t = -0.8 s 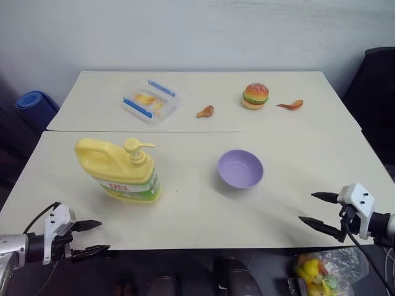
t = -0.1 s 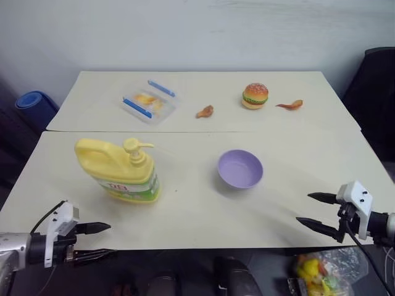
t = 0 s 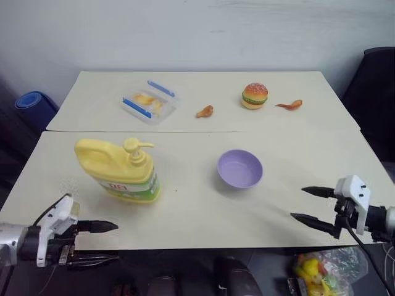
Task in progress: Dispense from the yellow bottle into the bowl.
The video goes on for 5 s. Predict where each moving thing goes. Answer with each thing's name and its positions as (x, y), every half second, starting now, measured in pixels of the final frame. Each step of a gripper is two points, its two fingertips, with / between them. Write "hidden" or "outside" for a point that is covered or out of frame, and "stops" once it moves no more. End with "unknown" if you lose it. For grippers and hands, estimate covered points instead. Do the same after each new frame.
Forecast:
purple bowl: (240, 169) (240, 169) (242, 168) (243, 162) (223, 150) (191, 154) (181, 154) (177, 155) (174, 155) stops
left gripper: (118, 227)/(120, 257) (134, 189)/(126, 228) (143, 166)/(129, 210) (137, 145)/(126, 187) (115, 102)/(110, 137) (126, 114)/(125, 117) (131, 134)/(130, 137) (138, 137)/(137, 140) (139, 140)/(137, 143) (139, 143)/(138, 146) (139, 144)/(138, 147)
right gripper: (301, 189)/(290, 214) (264, 182)/(255, 205) (240, 180)/(234, 195) (237, 177)/(233, 183) (224, 167)/(220, 175) (199, 172)/(199, 180) (191, 173)/(191, 182) (188, 174)/(188, 183) (187, 175)/(188, 184) stops

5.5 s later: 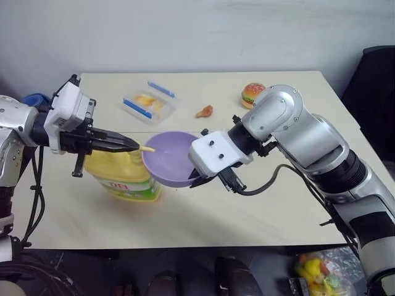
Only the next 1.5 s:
purple bowl: (172, 159) (174, 162) (219, 166) (228, 168)
left gripper: (140, 146)/(139, 149) (144, 141)/(143, 144) (127, 115)/(112, 162) (126, 138)/(112, 185)
right gripper: (188, 178)/(189, 188) (189, 182)/(191, 191) (223, 184)/(222, 191) (228, 179)/(231, 197)

